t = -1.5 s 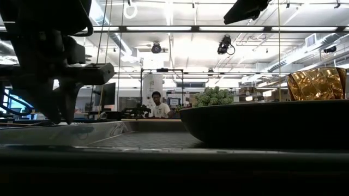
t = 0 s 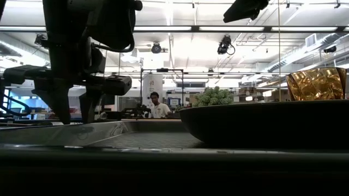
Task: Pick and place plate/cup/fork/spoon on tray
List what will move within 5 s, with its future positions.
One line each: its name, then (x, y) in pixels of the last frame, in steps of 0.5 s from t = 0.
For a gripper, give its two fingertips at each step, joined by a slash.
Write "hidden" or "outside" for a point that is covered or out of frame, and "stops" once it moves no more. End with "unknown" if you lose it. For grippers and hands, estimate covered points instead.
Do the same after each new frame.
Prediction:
metal fork with brown handle: hidden hidden hidden hidden hidden (95, 107) (137, 104) (142, 125) (155, 133) (160, 137) (160, 137)
robot's left gripper: (67, 126)/(85, 129) (59, 137)/(78, 140) (69, 139)/(77, 140) (78, 139)/(80, 139) (88, 124)/(89, 125) (109, 107)/(111, 108) (152, 107)/(154, 106) (161, 131)/(163, 131) (158, 138)/(170, 133) (142, 135)/(155, 131) (133, 140)/(142, 138)

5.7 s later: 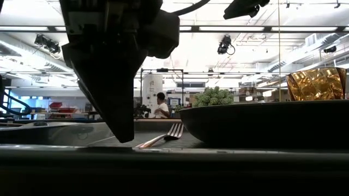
metal fork with brown handle: (160, 137) (160, 137) (160, 137) (160, 137) (163, 136) (168, 135) (170, 137) (170, 137) (174, 136) (179, 136) (181, 136)
robot's left gripper: (125, 142)/(127, 141) (133, 137)/(128, 138) (129, 138)/(121, 140) (109, 148)/(98, 151) (129, 150)/(120, 153) (151, 144)/(144, 148) (175, 135)/(172, 138) (168, 128)/(167, 131) (164, 130)/(163, 131) (170, 142)/(169, 144) (161, 93)/(161, 92)

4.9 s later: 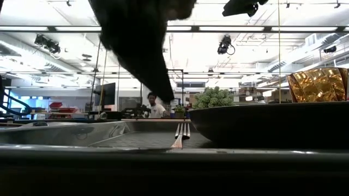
metal spoon with wooden handle: (26, 126) (26, 126) (26, 126) (26, 126) (26, 126) (26, 126) (26, 126) (26, 126) (27, 126) (28, 125) (40, 117)
robot's left gripper: (171, 104)/(171, 104) (66, 90)/(68, 89) outside/(1, 90) outside outside outside outside/(22, 139) outside/(15, 144) outside outside (13, 129)/(20, 130)

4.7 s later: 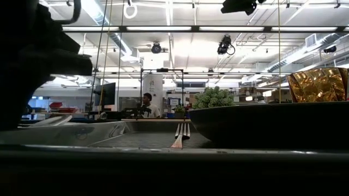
metal spoon with wooden handle: (28, 125) (48, 112) (133, 102) (133, 123) (121, 128) (122, 137) (130, 136) (138, 136) (146, 136) stops
robot's left gripper: outside/(3, 137) (43, 118)/(49, 119) (152, 108)/(159, 105) (148, 125)/(154, 123) (137, 136)/(148, 134) (120, 141)/(136, 138) (137, 137)/(154, 132) (139, 136)/(155, 131) (127, 95)/(137, 90) (176, 57)/(178, 59) (163, 53)/(163, 56)
robot's right gripper: (224, 7)/(222, 12) (224, 6)/(222, 11) (223, 6)/(222, 11) (224, 7)/(223, 12) (224, 6)/(222, 11) (224, 6)/(222, 11) (224, 6)/(222, 11) (225, 7)/(223, 12) (236, 13)/(234, 17) (234, 22)/(232, 25) (256, 28)/(253, 34)

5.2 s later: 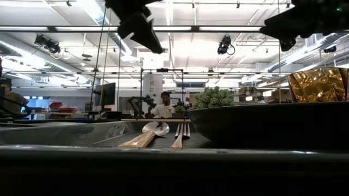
robot's left gripper: (162, 52)/(162, 53) (150, 31)/(150, 31) (118, 18)/(117, 18) outside outside outside outside stops
robot's right gripper: (264, 25)/(260, 32) (278, 12)/(272, 19) (279, 18)/(276, 22) stops

